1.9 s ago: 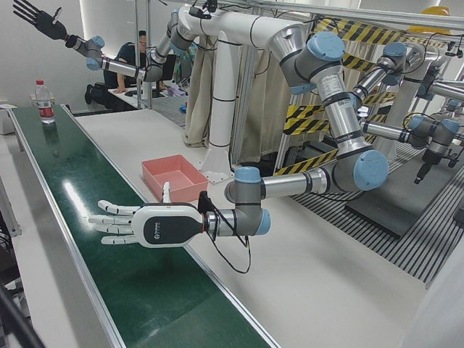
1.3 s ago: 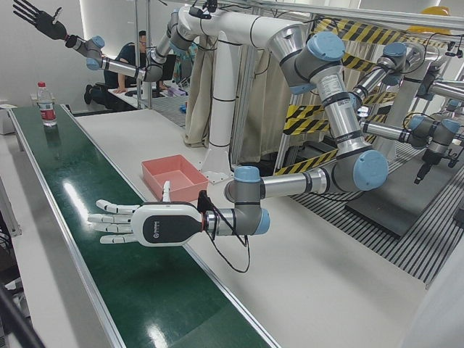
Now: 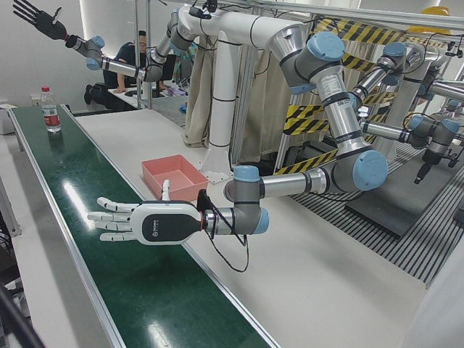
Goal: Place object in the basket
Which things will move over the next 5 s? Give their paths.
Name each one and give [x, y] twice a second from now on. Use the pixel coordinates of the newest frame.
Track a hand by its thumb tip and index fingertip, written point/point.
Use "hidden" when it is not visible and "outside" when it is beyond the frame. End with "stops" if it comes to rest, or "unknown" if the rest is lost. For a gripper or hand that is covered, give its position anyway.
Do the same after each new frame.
clear water bottle with red cap: [50, 111] [52, 113] [53, 115] [55, 117] [56, 119] [58, 121] [60, 123] [62, 126] [64, 129] [65, 132] [67, 135]

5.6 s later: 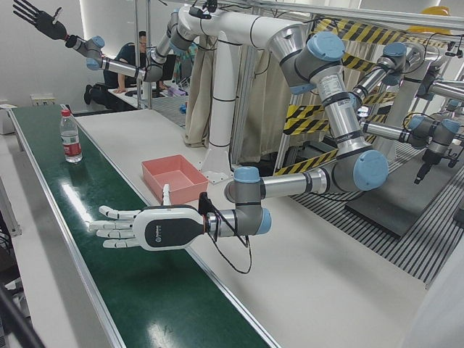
clear water bottle with red cap: [70, 138] [72, 141] [75, 144] [77, 147] [80, 151] [82, 155] [85, 158] [88, 162] [90, 165] [93, 169] [96, 173]
right white robot hand: [167, 185]/[101, 208] [167, 184]/[101, 208] [167, 184]/[100, 207] [159, 177]/[93, 197] [149, 170]/[84, 187] [140, 163]/[75, 179] [134, 162]/[69, 177] [130, 164]/[65, 178] [126, 166]/[61, 180] [124, 163]/[60, 176] [122, 159]/[60, 171]

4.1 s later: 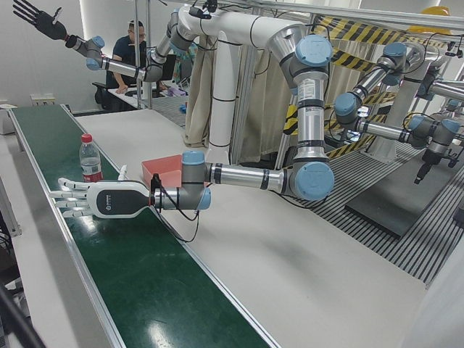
clear water bottle with red cap: [91, 166] [94, 170] [97, 174] [100, 178] [107, 167] [116, 154] [124, 141] [136, 135] [148, 131] [157, 130] [165, 137]
right white robot hand: [125, 166]/[59, 181] [123, 162]/[60, 175] [122, 159]/[61, 171] [121, 159]/[65, 170] [125, 150]/[76, 158] [130, 139]/[89, 143] [134, 128]/[101, 128] [148, 116]/[114, 122] [160, 106]/[125, 117] [167, 104]/[134, 116] [174, 102]/[141, 115]

